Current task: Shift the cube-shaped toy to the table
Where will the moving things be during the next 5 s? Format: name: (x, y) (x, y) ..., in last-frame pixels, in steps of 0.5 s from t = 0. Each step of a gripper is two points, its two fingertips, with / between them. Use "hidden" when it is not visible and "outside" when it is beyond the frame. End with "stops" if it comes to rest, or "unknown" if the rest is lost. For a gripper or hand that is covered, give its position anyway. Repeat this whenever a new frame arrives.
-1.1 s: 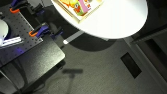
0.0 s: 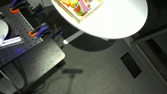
colorful picture cube toy: (82, 6) (82, 6) (82, 6) (82, 6) (82, 6) (82, 6) (82, 6) (83, 7) (85, 7) (89, 3) (97, 5)
robot gripper: outside outside outside outside outside outside (84, 5)/(89, 2) (85, 7)/(90, 3) (87, 6)/(91, 3) (91, 1)/(96, 1) (98, 1)/(102, 0)

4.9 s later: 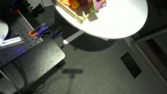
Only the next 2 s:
colorful picture cube toy: (97, 3) (99, 18) (106, 26) stops

